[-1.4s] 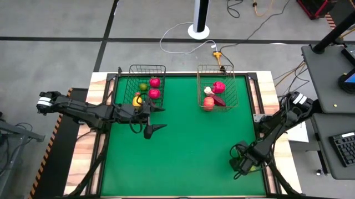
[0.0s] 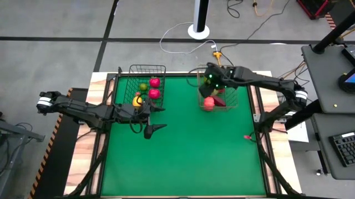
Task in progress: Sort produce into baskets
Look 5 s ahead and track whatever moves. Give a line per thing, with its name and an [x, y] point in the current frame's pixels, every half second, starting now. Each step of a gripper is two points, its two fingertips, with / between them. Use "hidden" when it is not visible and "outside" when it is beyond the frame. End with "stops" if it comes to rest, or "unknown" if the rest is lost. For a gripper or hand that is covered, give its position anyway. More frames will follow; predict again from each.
robot's left gripper: [165, 111]/[167, 125] [165, 109]/[167, 122] [165, 109]/[167, 122] [165, 109]/[167, 122] [164, 104]/[167, 118] [139, 94]/[142, 108] [132, 97]/[134, 110] [130, 93]/[138, 103] stops
robot's right gripper: [205, 87]/[210, 84] [206, 81]/[211, 78] [202, 85]/[208, 81] [201, 84]/[209, 79] [182, 100]/[187, 91] [206, 115]/[205, 104] [228, 117]/[226, 106] [228, 124]/[226, 112] [225, 127]/[222, 116] stops

